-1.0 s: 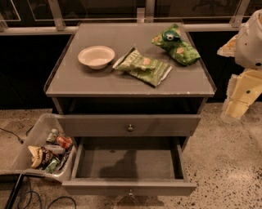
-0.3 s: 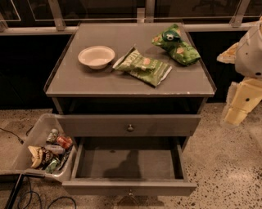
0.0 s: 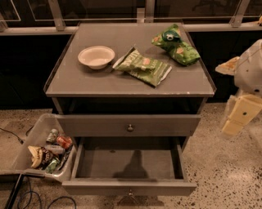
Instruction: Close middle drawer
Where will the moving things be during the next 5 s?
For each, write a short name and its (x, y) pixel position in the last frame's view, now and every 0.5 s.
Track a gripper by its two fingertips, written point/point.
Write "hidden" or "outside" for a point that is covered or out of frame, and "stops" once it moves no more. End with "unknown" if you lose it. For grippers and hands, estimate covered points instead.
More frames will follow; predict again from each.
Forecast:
robot gripper: (216, 69)/(226, 136) (204, 99)/(209, 140) (193, 133)/(194, 140) (192, 134)/(194, 140) (190, 136)/(192, 142) (184, 144)/(185, 150) (179, 153)/(180, 158) (174, 162)/(175, 166) (170, 168)/(171, 172) (165, 175)/(166, 179) (160, 182)/(162, 186)

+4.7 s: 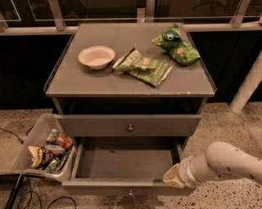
grey wooden drawer with metal knob: (129, 164) (129, 164) (129, 164) (129, 164) (129, 164) (129, 164) (129, 164) (130, 156) (130, 150) (130, 144) (130, 138)
robot gripper: (163, 178)/(164, 181) (159, 184)/(160, 188) (156, 190)/(156, 194) (155, 193)/(155, 197) (154, 193)/(155, 197) (154, 193)/(155, 197) (155, 191)/(153, 203) (155, 181)/(151, 196) (154, 173)/(152, 183) (156, 163)/(157, 166) (160, 158)/(161, 160)

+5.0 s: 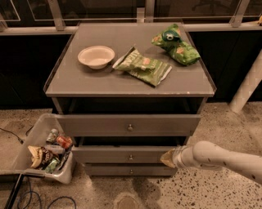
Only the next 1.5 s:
robot gripper: (160, 158)/(161, 160) (160, 158)/(161, 160) (166, 150)/(159, 168) (171, 143)/(157, 176)

